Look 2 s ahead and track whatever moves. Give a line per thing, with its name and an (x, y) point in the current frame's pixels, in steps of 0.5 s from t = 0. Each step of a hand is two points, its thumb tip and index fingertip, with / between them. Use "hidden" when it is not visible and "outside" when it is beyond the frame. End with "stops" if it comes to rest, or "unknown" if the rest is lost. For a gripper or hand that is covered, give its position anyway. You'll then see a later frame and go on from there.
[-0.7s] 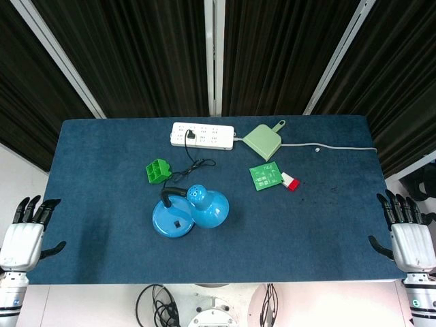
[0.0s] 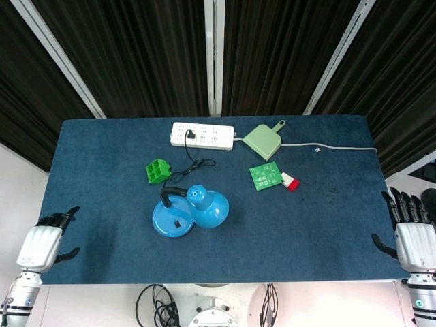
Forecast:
left robot hand: (79, 249)/(79, 208) (130, 258)/(144, 229) (152, 252)/(170, 222) (160, 253)/(178, 224) (161, 253)/(178, 225)
right robot hand: (373, 234)/(383, 193) (377, 236)/(389, 193) (384, 235)/(399, 193) (387, 234)/(403, 192) (386, 233)/(403, 192)

